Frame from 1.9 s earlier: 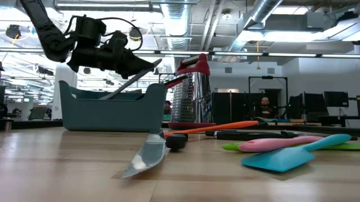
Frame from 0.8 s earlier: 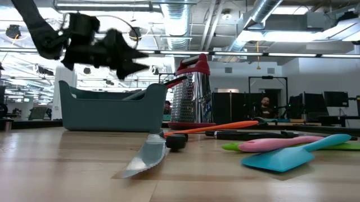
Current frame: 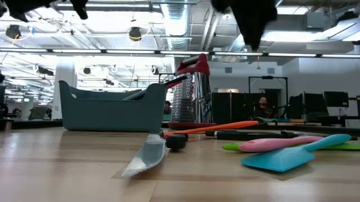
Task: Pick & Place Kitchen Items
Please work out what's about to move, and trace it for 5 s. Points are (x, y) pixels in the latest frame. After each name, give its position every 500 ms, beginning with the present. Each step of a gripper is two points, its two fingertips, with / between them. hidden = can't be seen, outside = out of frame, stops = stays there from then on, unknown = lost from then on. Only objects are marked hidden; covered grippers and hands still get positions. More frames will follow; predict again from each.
orange spatula: (209, 128) (209, 128) (209, 128) (212, 128) (216, 92) (271, 46) hidden hidden hidden hidden (155, 1)
robot's left gripper: outside (101, 9)/outside (101, 10)/outside (100, 11)/outside (100, 11)/(96, 0) (98, 8)/outside outside outside outside outside outside
robot's right gripper: (247, 48)/(253, 52) (240, 105)/(240, 104) (243, 124)/(241, 120) (245, 130)/(245, 129) (247, 103)/(247, 104) (337, 42)/(332, 46) (222, 4)/(223, 8) outside outside outside outside

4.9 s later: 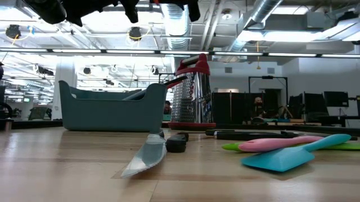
orange spatula: (155, 1) (155, 1) hidden hidden hidden hidden (4, 50) hidden hidden hidden hidden
pink plastic bin: hidden hidden hidden hidden (16, 112) (25, 113) (31, 113) stops
robot's right gripper: outside outside outside outside outside outside outside outside outside (206, 0)/(210, 9) (235, 77)/(240, 80)

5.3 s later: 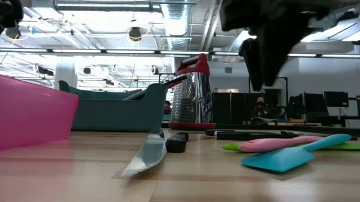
pink spatula: (281, 143) (280, 144) (280, 144) (281, 144) (275, 125) (254, 87) (211, 30) (170, 4) (149, 2) (147, 2) (145, 2)
robot's right gripper: (263, 87)/(252, 90) (285, 142)/(258, 133) (287, 120)/(258, 116) (295, 145)/(269, 137) (284, 141)/(283, 141) (253, 90)/(253, 90) (194, 8)/(194, 8) outside outside stops

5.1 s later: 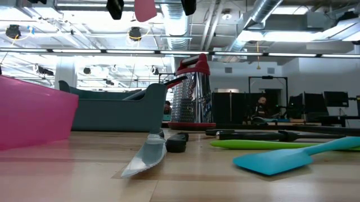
pink spatula: (145, 2) (83, 11) (19, 16) (6, 13) hidden hidden (6, 54) (6, 43) hidden hidden hidden
robot's left gripper: outside outside (21, 30)/(21, 30) outside outside outside outside outside outside outside outside

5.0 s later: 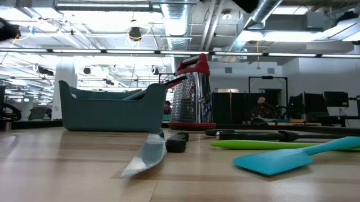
turquoise spatula: (298, 155) (298, 155) (298, 155) (298, 155) (297, 155) (293, 155) (289, 155) stops
green spatula: (290, 146) (290, 146) (290, 146) (290, 146) (289, 146) (286, 145) stops
robot's right gripper: outside (246, 41)/(242, 52) (267, 122)/(254, 119) (265, 132)/(253, 127) (276, 151)/(264, 143) (268, 146)/(268, 146) (247, 131)/(247, 131) (212, 120)/(211, 121) (200, 128)/(200, 128) (211, 151)/(211, 146) (214, 147)/(214, 147)

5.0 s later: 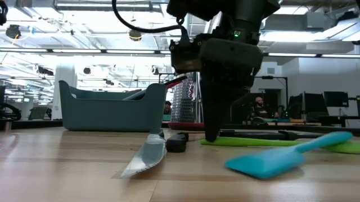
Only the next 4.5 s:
turquoise spatula: (287, 154) (290, 156) (291, 157) (289, 156) (279, 152) (269, 147) (269, 143) (242, 100) hidden hidden
green spatula: (285, 144) (290, 145) (292, 146) (292, 146) (287, 146) (283, 147) (286, 147) (263, 143) (258, 142) (258, 142)
large steel knife: (148, 153) (148, 153) (148, 153) (148, 153) (148, 153) (148, 153) (138, 152) (109, 148) (102, 147) (102, 147)
black-handled utensil: (177, 143) (177, 143) (177, 143) (177, 143) (177, 143) (177, 143) (174, 143) (167, 142) stops
robot's right gripper: (214, 147)/(214, 147) (218, 134)/(218, 134) (269, 120)/(267, 119) outside/(305, 119) outside/(324, 153) (325, 164)/(319, 162) (312, 158)/(306, 156) (267, 110)/(265, 110) (218, 39)/(219, 42) outside

